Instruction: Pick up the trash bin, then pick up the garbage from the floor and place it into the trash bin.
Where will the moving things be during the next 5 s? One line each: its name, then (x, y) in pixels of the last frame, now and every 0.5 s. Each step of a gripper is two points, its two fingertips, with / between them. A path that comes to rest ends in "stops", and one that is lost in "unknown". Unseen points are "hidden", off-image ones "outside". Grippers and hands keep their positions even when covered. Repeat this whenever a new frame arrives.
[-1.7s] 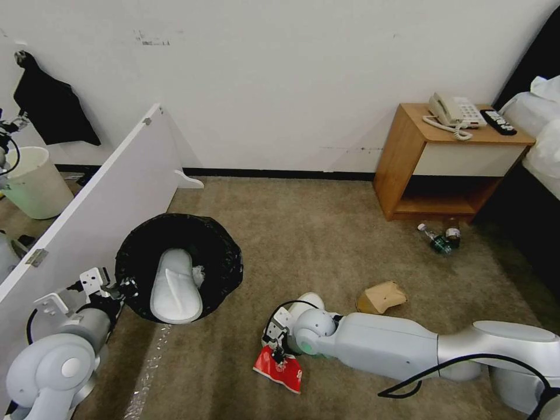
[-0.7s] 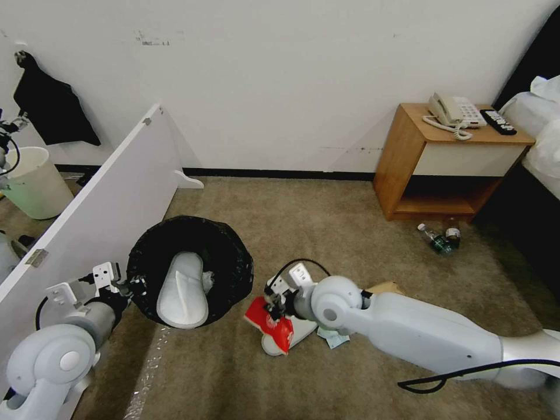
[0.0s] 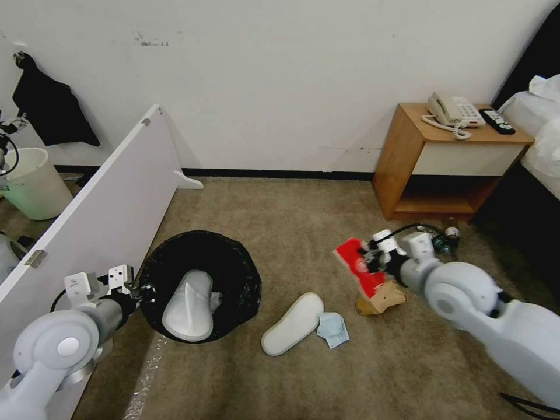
trash bin with black liner: (200, 287) (224, 289) (248, 291) (271, 293) (279, 286) (279, 281) (275, 280) (273, 290) (275, 293) stops
red paper bag: (361, 267) (343, 241) (325, 216) (307, 191) (277, 212) (260, 245) (258, 261) (259, 259) (251, 265) (252, 272) (257, 276)
white slipper: (189, 307) (212, 310) (235, 313) (258, 316) (265, 309) (265, 306) (262, 305) (260, 315) (260, 319) (262, 320) (265, 319)
robot's left gripper: (158, 284)/(158, 284) (184, 298)/(184, 298) (214, 308)/(214, 308) (227, 295)/(227, 295) (235, 288)/(235, 288) (235, 284)/(235, 284) (229, 283)/(229, 283) (227, 289)/(227, 289) stops
robot's right gripper: (359, 249)/(359, 249) (361, 197)/(361, 197) (342, 171)/(342, 171) (316, 173)/(316, 174) (280, 203)/(280, 203) (261, 238)/(261, 238) (261, 251)/(261, 251) (261, 247)/(261, 247) (245, 253)/(244, 253) (257, 262)/(257, 262) (268, 259)/(264, 270)

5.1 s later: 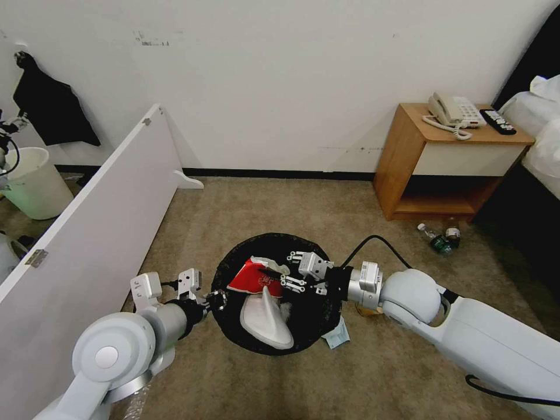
trash bin with black liner: (277, 294) (273, 292) (271, 292) (265, 291) (249, 289) (236, 283) (235, 276) (229, 271) stops
red paper bag: (258, 277) (255, 276) (255, 278) (250, 278) (234, 277) (222, 271) (220, 263) (216, 260) stops
white slipper: (265, 319) (262, 318) (259, 318) (253, 317) (239, 315) (228, 309) (226, 301) (220, 296) (220, 300) stops
robot's left gripper: (231, 292)/(231, 292) (231, 292)/(231, 292) (230, 295)/(230, 295) (225, 298)/(225, 298) (203, 296)/(203, 295) (192, 288)/(192, 288) (192, 280)/(192, 280) (187, 275)/(187, 275) stops
robot's right gripper: (269, 256)/(263, 273) (258, 245)/(247, 275) (274, 211)/(260, 244) (313, 181)/(293, 217) (347, 180)/(322, 208) (372, 210)/(339, 229) (348, 252)/(318, 261) (323, 287)/(295, 282) (318, 300)/(291, 286) (318, 303)/(293, 285) (312, 312)/(287, 295)

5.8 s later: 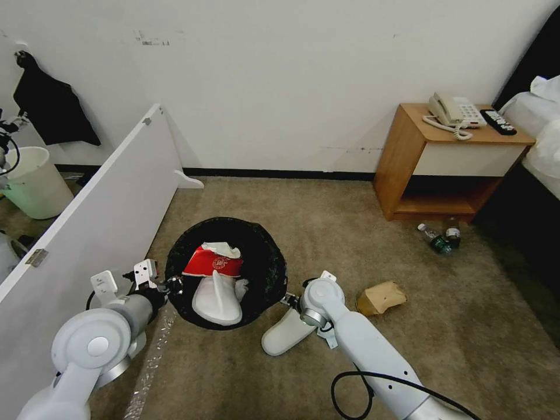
robot's right gripper: (308, 320)/(283, 302) (315, 322)/(290, 306) (319, 325)/(293, 310) (324, 327)/(297, 312) (312, 326)/(284, 313) (309, 329)/(282, 316) (303, 325)/(276, 314) (311, 328)/(283, 316) (316, 329)/(289, 318) (311, 326)/(291, 318) (306, 325)/(302, 324)

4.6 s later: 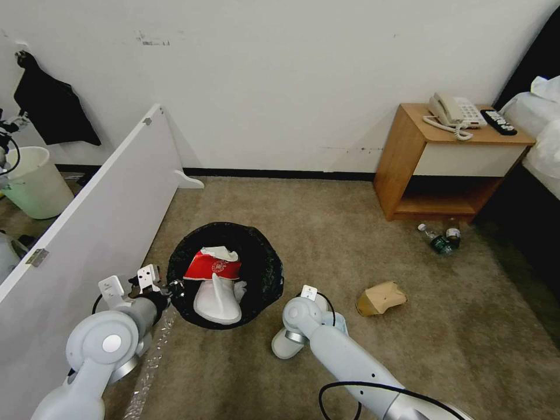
trash bin with black liner: (226, 276) (226, 276) (225, 277) (223, 279) (223, 281) (229, 287) (241, 287) (260, 284) (277, 279) (287, 273) (281, 270)
red paper bag: (213, 265) (213, 264) (213, 266) (212, 268) (212, 271) (219, 277) (231, 278) (248, 276) (265, 274) (274, 267) (267, 264)
white slipper: (299, 326) (301, 326) (306, 325) (326, 314) (363, 289) (394, 261) (376, 226) (357, 201) (342, 189) (316, 205) (301, 222)
white slipper: (217, 300) (216, 299) (216, 302) (213, 303) (213, 306) (218, 312) (229, 312) (247, 307) (264, 300) (274, 293) (269, 291)
robot's left gripper: (184, 280)/(185, 280) (184, 279)/(184, 279) (185, 279)/(185, 279) (181, 281)/(181, 281) (180, 285)/(180, 285) (188, 291)/(188, 291) (198, 291)/(198, 291) (217, 288)/(217, 288) (227, 288)/(227, 288) (247, 280)/(247, 280) (237, 275)/(237, 275)
robot's right gripper: (309, 326)/(293, 320) (306, 325)/(304, 324) (310, 323)/(309, 323) (342, 315)/(341, 315) (377, 288)/(376, 287) (417, 259)/(416, 259) (389, 221)/(388, 221) (370, 208)/(369, 209) (363, 195)/(361, 196) (328, 206)/(327, 207) (304, 228)/(303, 229)

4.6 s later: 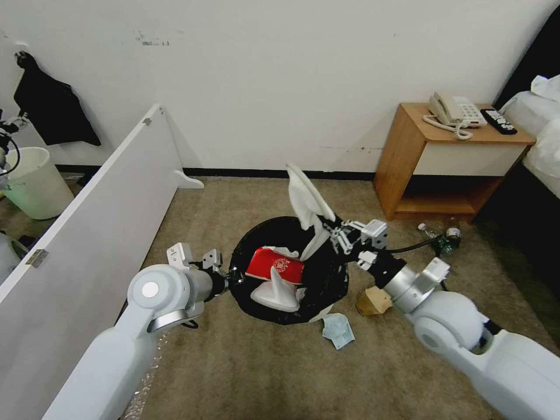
trash bin with black liner: (289, 271) (279, 270) (271, 269) (268, 273) (270, 275) (271, 277) (270, 277) (272, 276) (269, 275) (265, 264) (264, 266)
red paper bag: (276, 265) (265, 264) (256, 263) (254, 267) (257, 269) (259, 272) (257, 272) (260, 272) (256, 270) (255, 264) (252, 266)
white slipper: (311, 209) (299, 225) (288, 239) (280, 246) (273, 252) (267, 257) (266, 256) (264, 252) (263, 250) (255, 245) (250, 255)
white slipper: (276, 291) (267, 290) (259, 291) (257, 295) (258, 297) (258, 300) (257, 299) (260, 297) (253, 298) (250, 290) (248, 293)
robot's left gripper: (247, 279)/(247, 279) (236, 275)/(236, 275) (225, 275)/(225, 275) (228, 277)/(228, 277) (230, 279)/(230, 279) (232, 276)/(233, 276) (231, 276)/(232, 276) (231, 276)/(231, 276) (227, 274)/(227, 274) (224, 275)/(224, 275) (222, 276)/(222, 276)
robot's right gripper: (323, 211)/(321, 212) (304, 230)/(302, 231) (300, 242)/(299, 243) (293, 248)/(292, 249) (289, 251)/(288, 252) (280, 260)/(279, 261) (281, 258)/(276, 264) (291, 247)/(273, 271) (301, 241)/(278, 272) (307, 232)/(282, 263) (308, 233)/(284, 267)

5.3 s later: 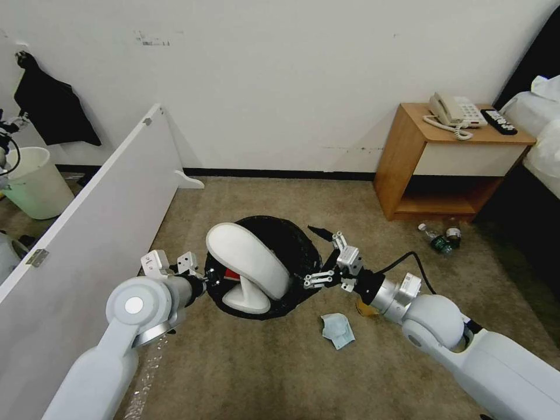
trash bin with black liner: (263, 268) (253, 275) (238, 280) (237, 280) (236, 280) stops
red paper bag: (250, 267) (239, 274) (223, 278) (223, 278) stops
white slipper: (248, 261) (238, 267) (223, 271) stops
white slipper: (247, 295) (237, 303) (222, 309) (222, 308) (221, 307) stops
robot's left gripper: (222, 277)/(222, 277) (209, 287)/(209, 287) (195, 288)/(195, 288) (199, 286)/(200, 286) (196, 285)/(196, 285) stops
robot's right gripper: (312, 227)/(287, 261) (355, 203)/(325, 231) (394, 217)/(359, 227) (391, 268)/(357, 267) (384, 306)/(352, 305) (362, 324)/(331, 326) (364, 327)/(335, 328) (361, 324)/(333, 325) (349, 323)/(322, 324) (343, 328)/(315, 329) (337, 329)/(312, 331)

